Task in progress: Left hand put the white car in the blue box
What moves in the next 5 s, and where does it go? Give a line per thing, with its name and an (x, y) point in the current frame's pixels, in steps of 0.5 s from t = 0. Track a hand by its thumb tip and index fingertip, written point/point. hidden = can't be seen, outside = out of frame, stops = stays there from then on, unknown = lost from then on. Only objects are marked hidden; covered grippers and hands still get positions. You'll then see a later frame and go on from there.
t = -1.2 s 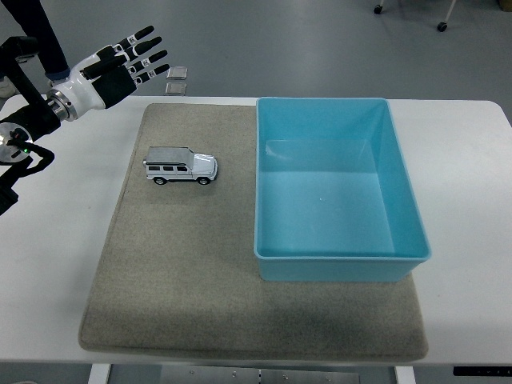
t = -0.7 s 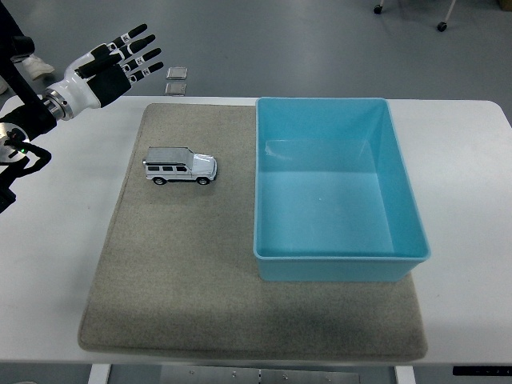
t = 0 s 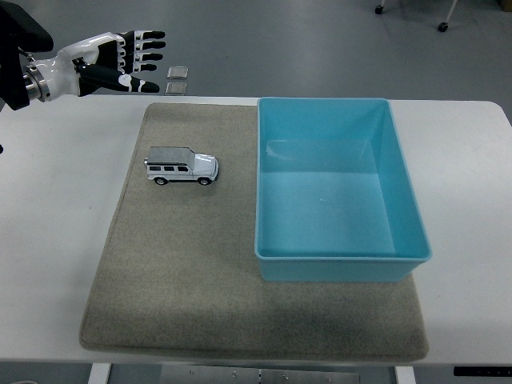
white toy car: (181, 166) (181, 166) (181, 166) (181, 166) (179, 166) (175, 139) (231, 101) (303, 128) (332, 170) (329, 182) (326, 182)
left robot hand: (158, 89)/(165, 34) (166, 138)/(184, 77) (168, 170)/(195, 114) (178, 191)/(207, 141) (173, 184)/(198, 154) (167, 153)/(192, 127) (221, 117)/(249, 88) (289, 141)/(321, 116) (317, 180)/(349, 159) (322, 193)/(361, 154) (317, 143)/(348, 79)

